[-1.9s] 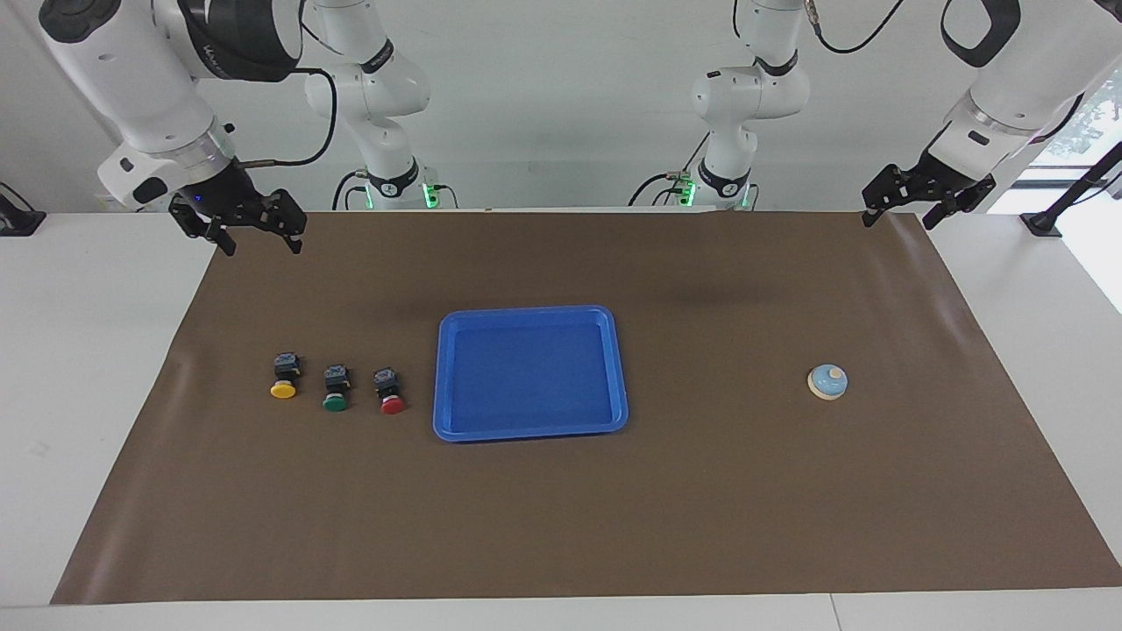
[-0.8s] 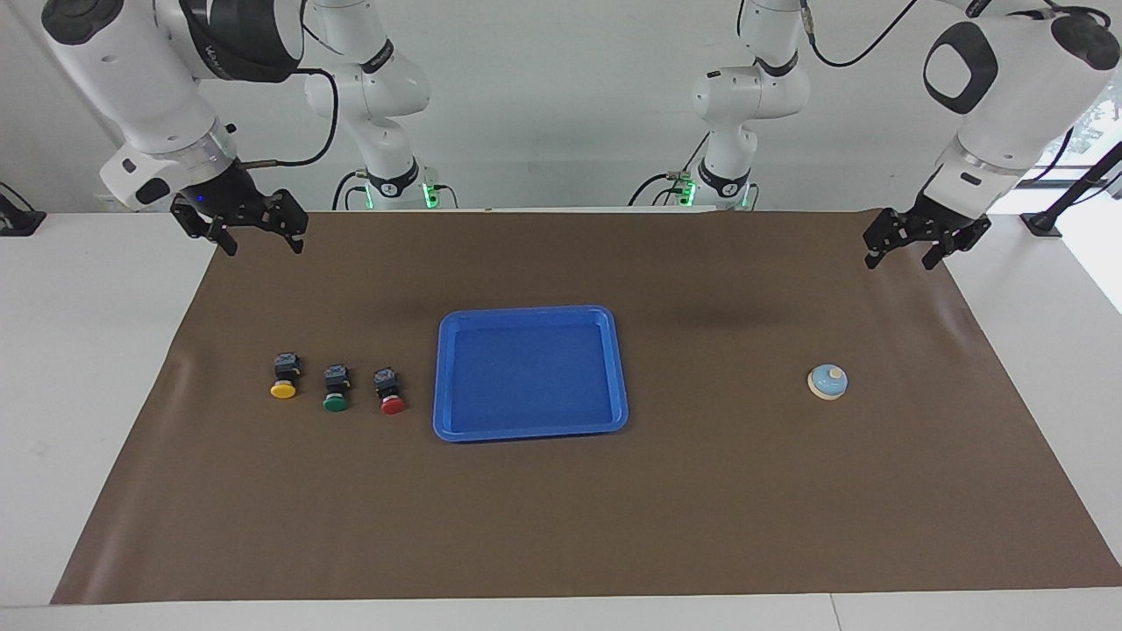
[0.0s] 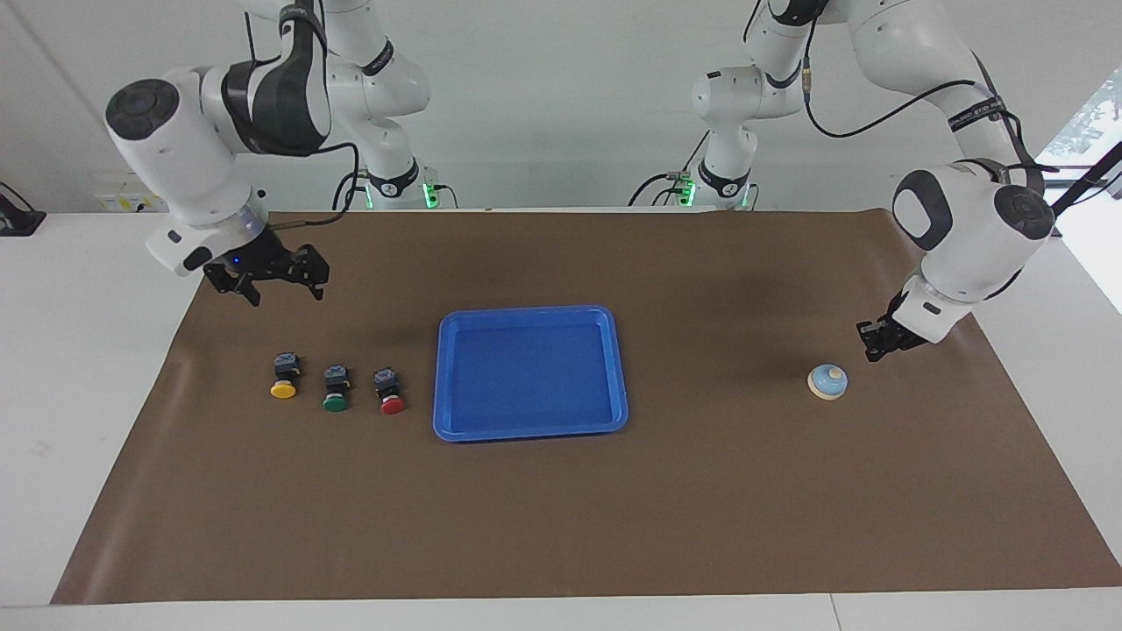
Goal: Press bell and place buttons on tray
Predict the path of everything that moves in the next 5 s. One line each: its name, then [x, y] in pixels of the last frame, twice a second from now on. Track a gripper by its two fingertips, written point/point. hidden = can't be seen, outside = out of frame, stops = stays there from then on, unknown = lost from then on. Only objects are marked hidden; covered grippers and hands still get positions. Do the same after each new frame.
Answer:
yellow push button: [284, 375] [284, 375] [284, 375] [282, 375] [316, 369] [446, 364] [473, 373] [479, 380] stops
robot's left gripper: [877, 355]/[877, 355] [869, 372]/[869, 372] [855, 380]/[855, 380] [847, 384]/[847, 384] [850, 380]/[850, 380] [884, 340]/[885, 340] [915, 265]/[927, 263] [898, 244]/[951, 239] stops
robot's right gripper: [258, 299]/[317, 294] [253, 350]/[304, 343] [253, 364]/[303, 358] [271, 373]/[295, 370] [288, 364]/[311, 359] [445, 356]/[467, 353] [470, 376]/[490, 376] [465, 372]/[496, 373] [368, 380]/[419, 373] [312, 385]/[361, 378] [326, 388]/[350, 383]

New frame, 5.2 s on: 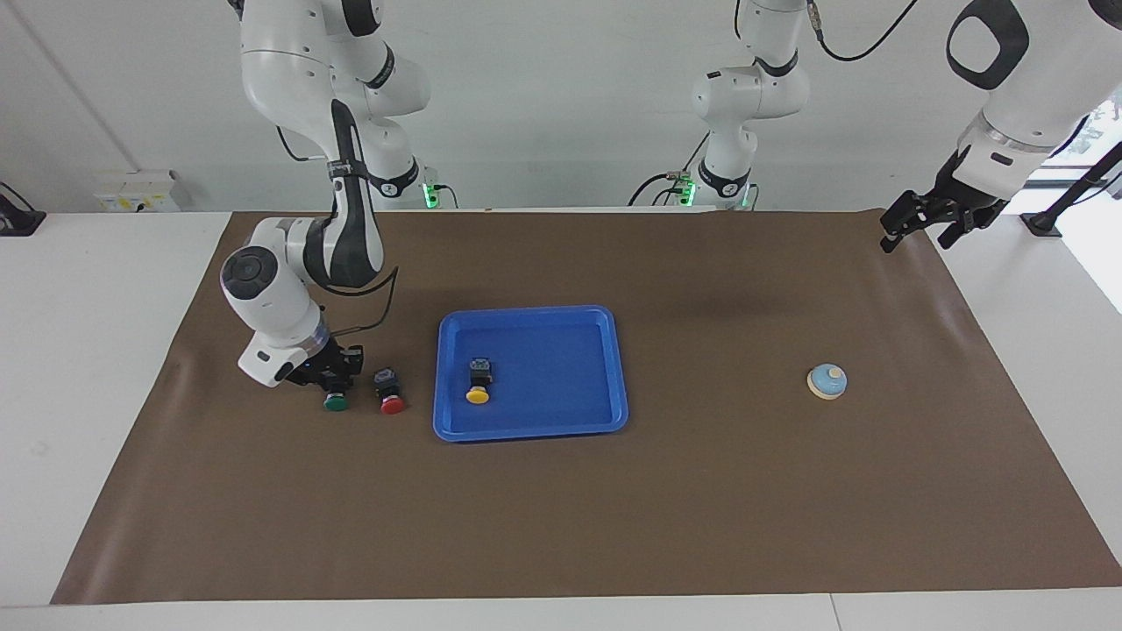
green push button: [335, 387] [416, 364] [527, 362] [533, 375] stops
red push button: [389, 391] [389, 391] [389, 391] [389, 391] [389, 391] [389, 391] [389, 391] [389, 391] [391, 392] [449, 377] [532, 370]
robot's right gripper: [327, 386]/[348, 382] [415, 360]/[438, 357] [529, 367]/[550, 367] [526, 373]/[546, 375] [501, 361]/[547, 366] [362, 377]/[416, 368] [343, 386]/[393, 376] [352, 380]/[400, 368] [367, 380]/[394, 373] [402, 367]/[423, 363] [555, 343]/[575, 343]

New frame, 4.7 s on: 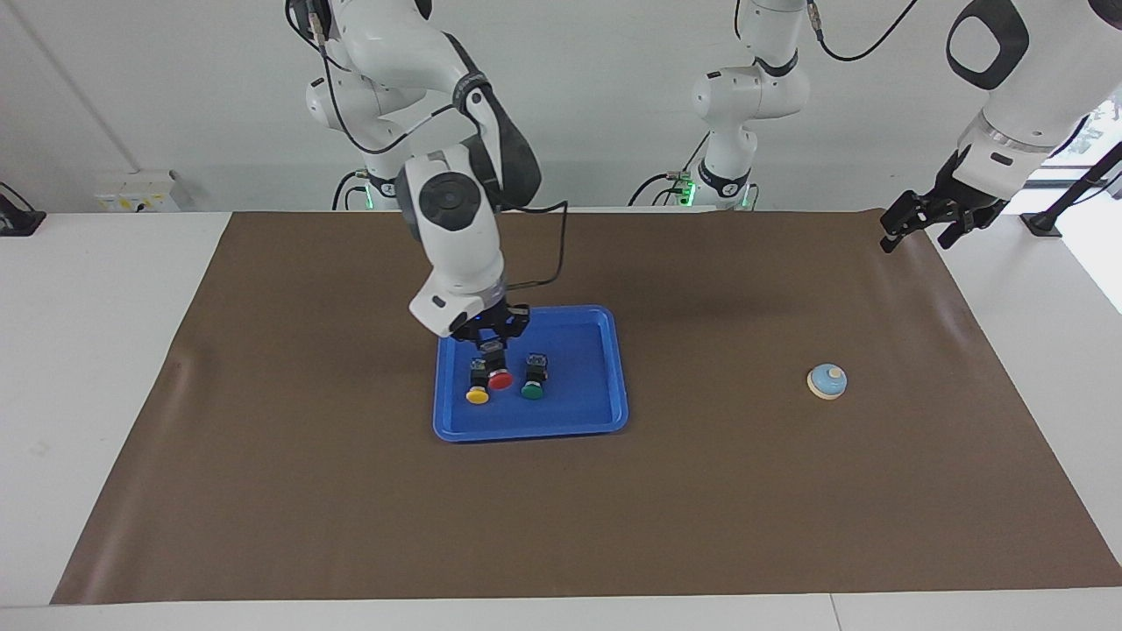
red push button: [496, 365] [568, 375] [585, 379] [575, 378] stops
robot's right gripper: [480, 346]/[501, 345] [581, 356]/[601, 356] [574, 365]/[592, 367] [559, 359]/[586, 362] [498, 357]/[547, 364] [332, 281]/[387, 282] [310, 244]/[367, 246] [276, 251]/[333, 251] [269, 251]/[326, 252] stops

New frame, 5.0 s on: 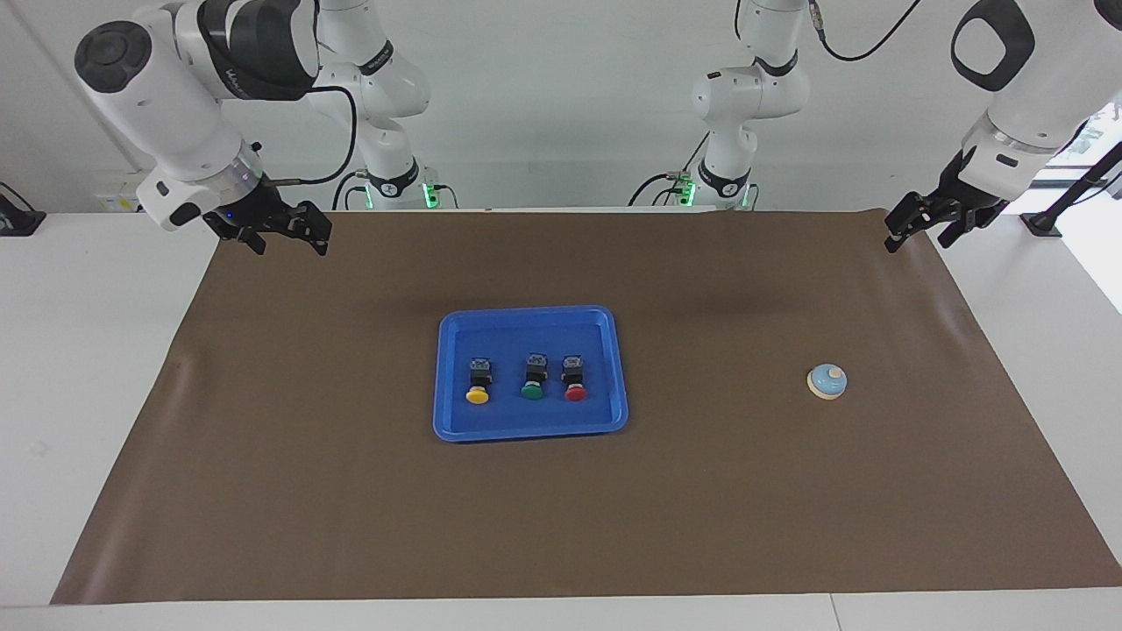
robot's left gripper: [896, 246]/[945, 241] [893, 297]/[895, 297] [863, 363]/[863, 363] [854, 371]/[854, 371] [848, 373]/[848, 372] [841, 374]/[841, 374] [842, 377]/[843, 377] [842, 374]/[842, 374] [886, 318]/[886, 318] [892, 236]/[928, 233] [871, 236]/[924, 232]
robot's right gripper: [263, 248]/[321, 249] [252, 228]/[311, 229] stops

